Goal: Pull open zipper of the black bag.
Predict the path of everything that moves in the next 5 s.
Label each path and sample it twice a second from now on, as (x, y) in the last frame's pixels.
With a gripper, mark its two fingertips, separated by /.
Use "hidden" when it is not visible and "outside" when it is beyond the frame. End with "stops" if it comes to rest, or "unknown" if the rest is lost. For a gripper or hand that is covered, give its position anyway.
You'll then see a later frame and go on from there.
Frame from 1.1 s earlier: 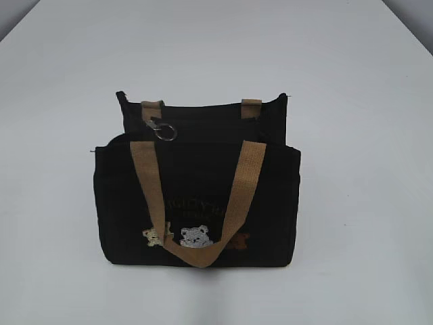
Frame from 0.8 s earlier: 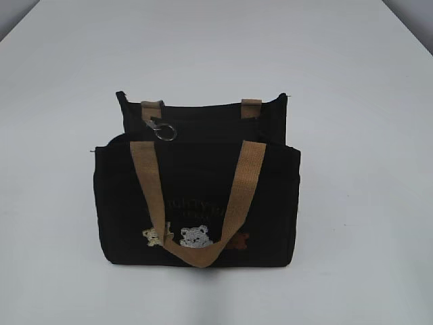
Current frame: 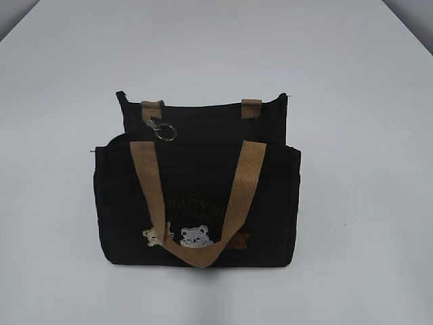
robot's left gripper: outside outside outside (81, 128)/(99, 113) (129, 129)/(145, 120) (138, 122)/(139, 122) (140, 114)/(141, 114) stops
robot's right gripper: outside outside outside (393, 178)/outside (245, 129)/(275, 105) (144, 134)/(171, 103) (153, 131)/(173, 102) (172, 132)/(182, 115) (184, 124)/(184, 124) (183, 119)/(184, 117) (164, 133)/(172, 119)

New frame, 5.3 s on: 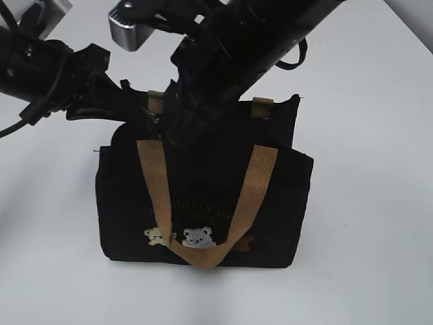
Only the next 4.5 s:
metal zipper pull with ring: (162, 128) (179, 124) (232, 121) (333, 120) hidden hidden hidden hidden hidden hidden
robot's left gripper: (140, 114)/(141, 113) (140, 114)/(141, 113) (142, 112)/(142, 112) (141, 112)/(141, 112) (130, 122)/(140, 118) outside outside stops
robot's right gripper: (166, 130)/(174, 117) (178, 132)/(178, 132) (236, 111)/(236, 111) (347, 113)/(347, 113) (334, 122)/(347, 115) (415, 235)/outside outside stops

